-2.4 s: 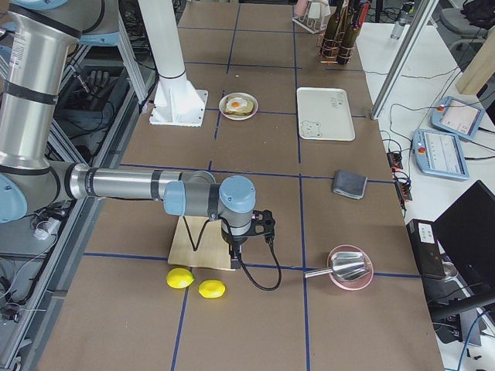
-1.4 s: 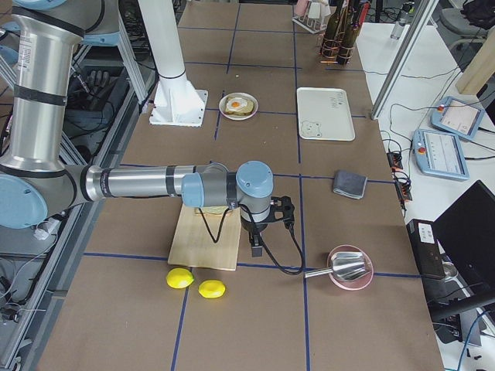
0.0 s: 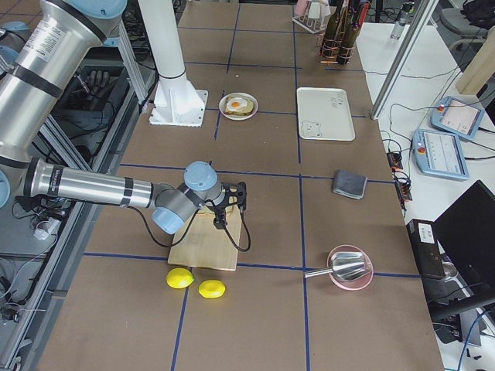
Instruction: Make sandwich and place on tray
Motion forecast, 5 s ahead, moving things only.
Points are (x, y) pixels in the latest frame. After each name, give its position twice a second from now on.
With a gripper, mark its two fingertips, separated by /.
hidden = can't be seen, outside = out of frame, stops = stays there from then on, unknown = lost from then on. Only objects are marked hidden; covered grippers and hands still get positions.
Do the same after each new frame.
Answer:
plain bread slice: (213, 206) (213, 206) (213, 206) (213, 206) (213, 206) (215, 198) (220, 185) (225, 164) (233, 134) (240, 104) (244, 91)
robot's right gripper: (226, 202)/(225, 225) (223, 201)/(221, 218) (220, 206)/(218, 219) (218, 207)/(217, 219) (218, 209)/(217, 215) (218, 209)/(218, 209) (218, 187)/(219, 187) (233, 152)/(233, 153) (251, 115)/(251, 115) (248, 88)/(248, 88) (242, 96)/(242, 96)

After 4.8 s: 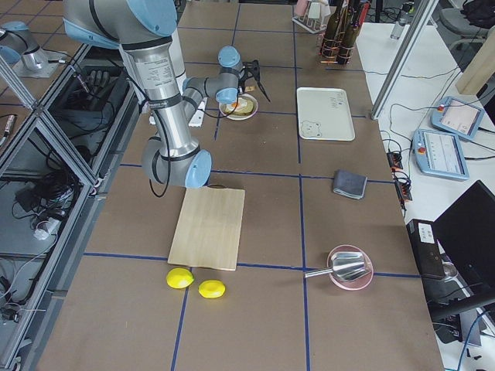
plain bread slice: (244, 88) (243, 93) (242, 99) stops
robot's left gripper: outside outside outside outside outside outside (284, 20)/(276, 22) (253, 60)/(250, 65) (237, 82)/(237, 87) (236, 93)/(237, 96) (237, 97)/(237, 99)
robot's right gripper: (243, 91)/(243, 91) (241, 101)/(241, 101) (242, 104)/(242, 107) (251, 99)/(251, 112) (271, 117)/(275, 132) (280, 166)/(291, 183) (256, 223)/(265, 248) (232, 249)/(235, 277) (231, 250)/(233, 278) stops

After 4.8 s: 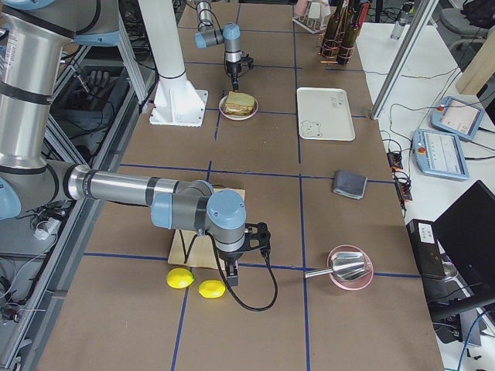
plain bread slice: (240, 100) (240, 100) (251, 95) (266, 92) (292, 97) (317, 103) (329, 106) stops
round white plate: (238, 107) (238, 106) (249, 101) (264, 98) (289, 103) (314, 108) (326, 110) stops
toast with fried egg: (239, 106) (239, 106) (249, 101) (265, 98) (290, 103) (315, 108) (327, 110) stops
robot's left gripper: (237, 95)/(237, 98) (237, 98)/(237, 99) (241, 94)/(242, 94) (266, 84)/(266, 84) (304, 85)/(304, 85) (320, 95)/(320, 96) (323, 97)/(323, 98) (331, 77)/(331, 84) (322, 44)/(319, 51) (305, 3)/(301, 10) outside
robot's right gripper: (230, 252)/(232, 280) (230, 253)/(232, 281) (230, 253)/(232, 282) (231, 254)/(233, 282) (231, 254)/(233, 283) (230, 257)/(232, 286) (229, 260)/(230, 289) (226, 264)/(226, 293) (226, 265)/(225, 294) (232, 262)/(232, 291) (236, 259)/(237, 288)

